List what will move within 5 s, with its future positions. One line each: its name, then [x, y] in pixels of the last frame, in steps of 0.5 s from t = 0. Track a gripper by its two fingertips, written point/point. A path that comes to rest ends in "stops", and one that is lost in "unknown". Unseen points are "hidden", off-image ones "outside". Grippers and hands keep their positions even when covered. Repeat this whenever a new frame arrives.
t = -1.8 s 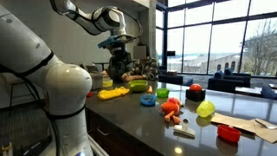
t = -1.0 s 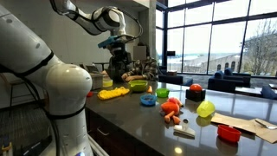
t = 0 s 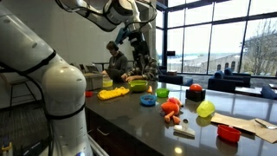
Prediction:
gripper: [147, 64]/[141, 68] [147, 58]/[143, 62] [156, 45]/[154, 47] [173, 39]/[174, 40] [203, 51]/[210, 50] [204, 53]/[213, 52] [216, 55]/[229, 52] [216, 60]/[236, 59] [214, 61]/[234, 60] [230, 55]/[251, 47] [232, 52]/[254, 41]

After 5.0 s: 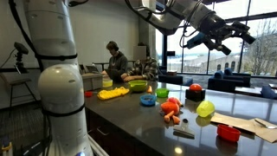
gripper: [232, 52]/[254, 41] [233, 53]/[255, 42] [221, 68]/[243, 64] [210, 79]/[227, 82] [199, 81]/[213, 91] [222, 80]/[241, 85] [243, 76]/[268, 75] [250, 74]/outside [254, 80]/outside [241, 83]/[264, 87] [237, 83]/[257, 89]

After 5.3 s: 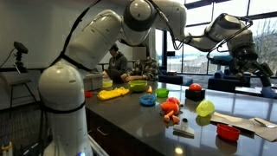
gripper: [246, 82]/[268, 85] [241, 75]/[263, 75] [234, 83]/[252, 87] [240, 101]/[257, 107] outside outside outside outside outside outside [275, 148]/outside

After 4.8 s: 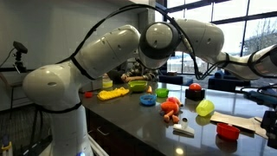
gripper: [275, 148]/outside outside outside outside outside outside outside outside outside outside outside

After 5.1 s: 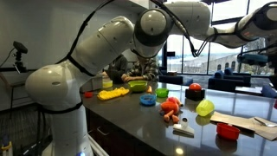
red plastic measuring cup: [275, 101] [256, 74] [204, 61] [174, 62] [167, 70] [160, 70] [150, 72] [137, 77] [126, 81] [124, 82] [126, 83]
gripper: outside [255, 70]/[255, 70] [202, 57]/[203, 57] [171, 58]/[171, 58] [165, 64]/[166, 65] [159, 64]/[159, 65] [150, 65]/[150, 66] [136, 72]/[136, 73] [123, 76]/[124, 77] stops

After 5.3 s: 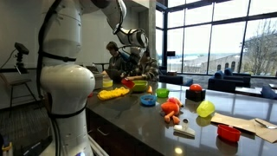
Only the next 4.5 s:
red plastic measuring cup: [128, 83] [133, 84] [133, 86] [136, 86] [140, 85] [144, 84] [145, 84] [145, 84] [145, 84] [144, 87]
gripper: [124, 78]/[125, 79] [129, 79]/[130, 80] [129, 81]/[130, 81] [129, 81]/[130, 82] [133, 82]/[134, 82] [138, 82]/[138, 82] [149, 79]/[150, 79] [148, 77]/[149, 77] [140, 81]/[140, 81] [139, 83]/[139, 83]

